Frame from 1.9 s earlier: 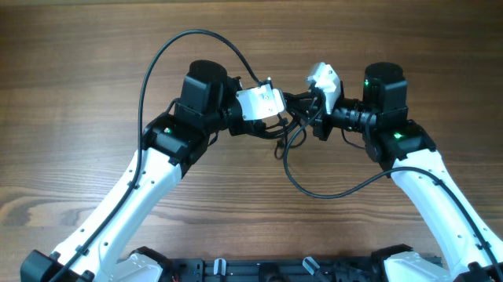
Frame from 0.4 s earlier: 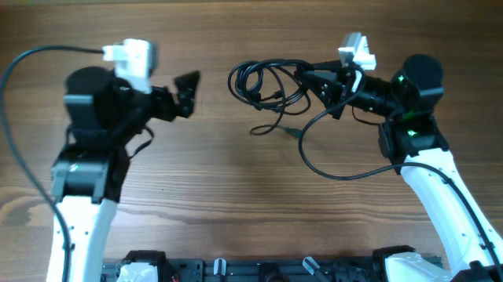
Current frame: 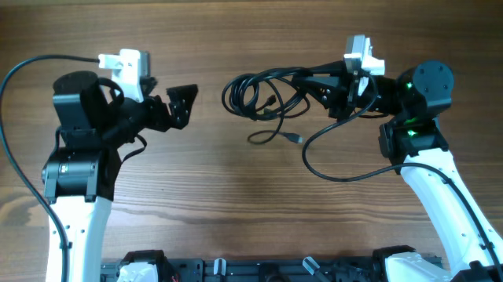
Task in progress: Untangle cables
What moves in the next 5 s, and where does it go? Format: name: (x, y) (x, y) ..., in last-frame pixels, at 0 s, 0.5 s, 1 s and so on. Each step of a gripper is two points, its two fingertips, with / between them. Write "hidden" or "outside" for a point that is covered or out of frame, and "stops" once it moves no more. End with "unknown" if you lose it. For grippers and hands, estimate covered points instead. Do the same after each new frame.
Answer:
tangled black cables: (266, 98) (266, 103) (266, 104) (266, 103) (266, 100) (261, 92) (262, 86) (268, 91) (268, 98) (269, 105) (271, 107)
robot's left gripper: (159, 80)/(197, 88) (190, 82)/(218, 105) (210, 88)/(232, 116) (220, 90)/(240, 121) (229, 103)/(229, 103) (193, 79)/(193, 79) (192, 99)/(192, 98) (174, 113)/(191, 95) (173, 84)/(206, 104) (217, 92)/(233, 124) (231, 110)/(231, 111)
robot's right gripper: (294, 78)/(294, 76) (293, 82)/(293, 80) (293, 82)/(293, 81) (293, 81)/(293, 79) (293, 79)/(293, 78) (291, 81)/(291, 79) (290, 79)/(290, 77) (297, 67)/(297, 66) (294, 79)/(294, 77) (293, 84)/(293, 83) (293, 85)/(293, 84)

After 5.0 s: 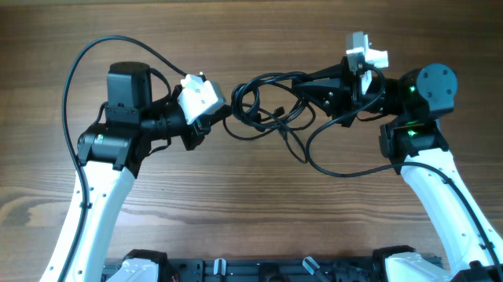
tangled black cables: (271, 107) (271, 107) (268, 98) (265, 89) (266, 81) (269, 82) (269, 84) (268, 90) (269, 95) (270, 99) (270, 102)
robot's left gripper: (231, 110)/(231, 110) (229, 99)/(229, 100) (207, 89)/(207, 89) (204, 106)/(204, 106) (197, 112)/(197, 112) (180, 125)/(182, 83) (157, 80)/(198, 87) (206, 65)/(228, 105) (229, 92)/(229, 92) (223, 74)/(239, 118) (233, 96)/(233, 96)
robot's right gripper: (293, 85)/(293, 84) (293, 85)/(293, 84) (294, 83)/(294, 82) (297, 69)/(297, 68) (298, 63)/(299, 62) (299, 62)/(299, 61) (299, 62)/(299, 61) (297, 71)/(297, 70) (296, 73)/(296, 72) (296, 74)/(296, 73) (296, 79)/(296, 78)

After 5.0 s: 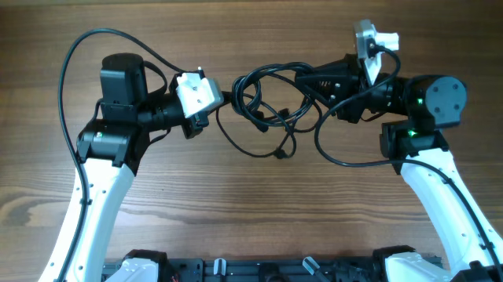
tangled black cables: (270, 102) (265, 96) (265, 93) (267, 94) (268, 96) (271, 97) (273, 99) (273, 98) (267, 103) stops
robot's left gripper: (233, 96)/(233, 96) (203, 73)/(203, 73) (197, 90)/(198, 90) (185, 100)/(185, 98) (181, 92)/(195, 57) (208, 76)/(234, 77) (219, 76)/(241, 93) (225, 75)/(236, 103) (236, 78)/(244, 110) (237, 80)/(242, 99) (257, 81)/(263, 99)
robot's right gripper: (296, 79)/(296, 78) (296, 77)/(296, 76) (296, 75)/(296, 74) (296, 75)/(296, 74) (296, 75)/(296, 74) (297, 74)/(297, 73) (308, 53)/(308, 53) (309, 53)/(309, 52) (299, 60)/(299, 60) stops

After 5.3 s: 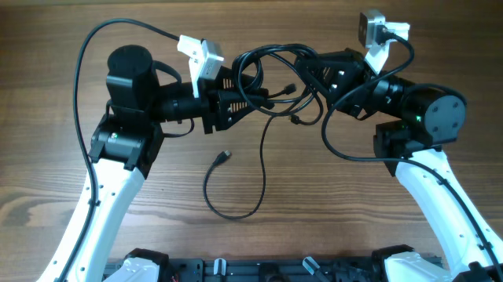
tangled black cables: (269, 103) (268, 104) (267, 105) (266, 106) (264, 106) (257, 102) (242, 96) (245, 96) (253, 99) (258, 102) (256, 107)
robot's left gripper: (257, 83)/(263, 100) (253, 86)/(265, 113) (249, 75)/(262, 99) (252, 69)/(262, 92) (257, 78)/(258, 79) (252, 71)/(253, 72) (229, 57)/(230, 58) (238, 62)/(239, 63) (250, 62)/(251, 63) (265, 70)/(266, 71) (262, 66)/(263, 67)
robot's right gripper: (296, 64)/(296, 63) (297, 63)/(297, 62) (297, 63)/(297, 62) (295, 63)/(294, 63) (291, 66)/(291, 66) (291, 73)/(287, 62) (285, 71)/(289, 69) (269, 90)/(276, 73) (258, 114)/(266, 83) (255, 122)/(263, 83) (252, 134)/(254, 99)

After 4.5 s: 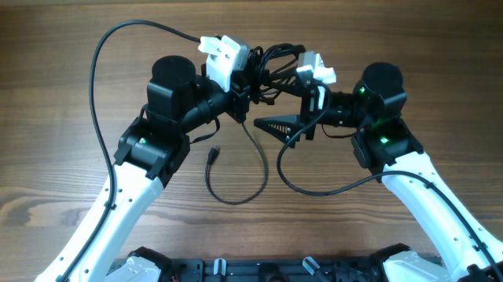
tangled black cables: (258, 102) (256, 107) (256, 113) (254, 117) (248, 112) (239, 105) (240, 107) (242, 115) (244, 116) (246, 112) (248, 102)
robot's left gripper: (265, 70)/(266, 71) (262, 66)/(263, 67) (259, 65)/(260, 66) (250, 79)/(251, 80) (229, 77)/(231, 78) (219, 69)/(220, 69) (231, 74)/(232, 75) (249, 80)/(250, 81) (251, 79)/(252, 80) (249, 78)/(250, 79) (227, 65)/(228, 66)
robot's right gripper: (255, 122)/(263, 83) (252, 134)/(254, 99) (258, 150)/(250, 118) (259, 146)/(252, 121) (272, 89)/(272, 83) (285, 69)/(287, 68) (280, 71)/(287, 70) (264, 80)/(265, 90) (266, 79)/(267, 88) (266, 87)/(266, 87) (266, 70)/(266, 70)

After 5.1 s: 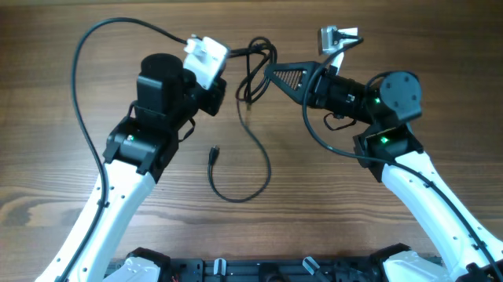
tangled black cables: (248, 99) (244, 92) (236, 91) (222, 97) (232, 99) (229, 125) (241, 128) (252, 149) (255, 146) (263, 134) (263, 134)
robot's left gripper: (219, 63)/(220, 63) (203, 59)/(205, 59) (186, 60)/(188, 60) (186, 54)/(187, 54) (208, 49)/(210, 50) (209, 81)/(210, 83) (230, 100)/(231, 101) (243, 116)/(244, 117) (233, 88)/(250, 133) (198, 72)/(235, 100) (199, 74)/(228, 75)
robot's right gripper: (266, 70)/(266, 70) (263, 83)/(263, 83) (264, 74)/(264, 73) (266, 84)/(282, 101) (266, 111)/(288, 119) (259, 105)/(277, 101) (256, 123)/(267, 86) (258, 120)/(263, 94) (260, 113)/(260, 113) (269, 92)/(270, 92) (269, 94)/(269, 94)

